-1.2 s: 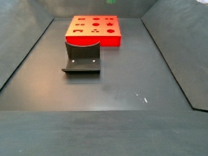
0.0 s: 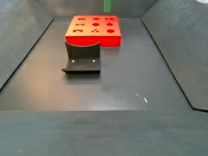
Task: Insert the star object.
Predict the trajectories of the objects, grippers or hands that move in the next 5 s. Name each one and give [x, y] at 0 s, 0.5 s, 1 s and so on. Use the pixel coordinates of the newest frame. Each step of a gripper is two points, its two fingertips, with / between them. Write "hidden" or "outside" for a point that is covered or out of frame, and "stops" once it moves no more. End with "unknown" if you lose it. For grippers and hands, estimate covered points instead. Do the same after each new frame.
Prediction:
green star peg: [108, 6] [108, 8] [108, 10] [109, 11] stops
robot gripper: outside outside outside outside outside outside outside outside [107, 5]/[113, 3] [106, 8]/[112, 7] [105, 9]/[112, 8]

